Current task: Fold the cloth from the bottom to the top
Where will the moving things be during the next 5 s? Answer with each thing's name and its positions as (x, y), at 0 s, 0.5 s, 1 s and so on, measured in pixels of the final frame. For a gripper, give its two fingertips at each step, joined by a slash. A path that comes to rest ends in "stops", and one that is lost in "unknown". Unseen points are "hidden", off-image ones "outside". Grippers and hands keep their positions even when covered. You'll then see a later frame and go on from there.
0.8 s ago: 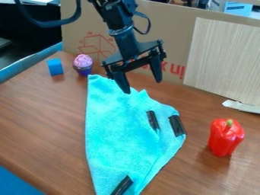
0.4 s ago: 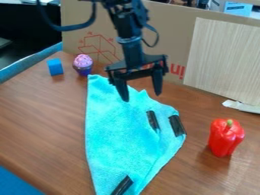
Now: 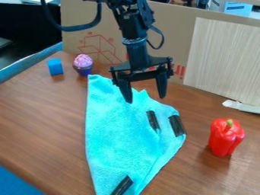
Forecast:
turquoise cloth: (127, 136) (127, 136) (127, 136) (127, 136) (127, 136) (127, 136) (127, 136) (127, 136) (127, 137) (126, 138) (128, 130)
black robot gripper: (130, 103)/(162, 98) (125, 126)/(162, 126) (115, 158)/(157, 161) (103, 185)/(145, 190) outside outside outside outside outside outside (113, 133)/(122, 131)

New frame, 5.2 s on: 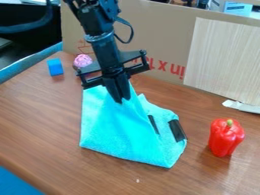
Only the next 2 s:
turquoise cloth: (128, 126) (125, 120) (115, 110) (108, 104) (106, 101)
black robot gripper: (120, 103)/(128, 100) (111, 92)/(118, 89) (97, 79)/(105, 75) (93, 73)/(99, 69) (96, 72)/(102, 68)

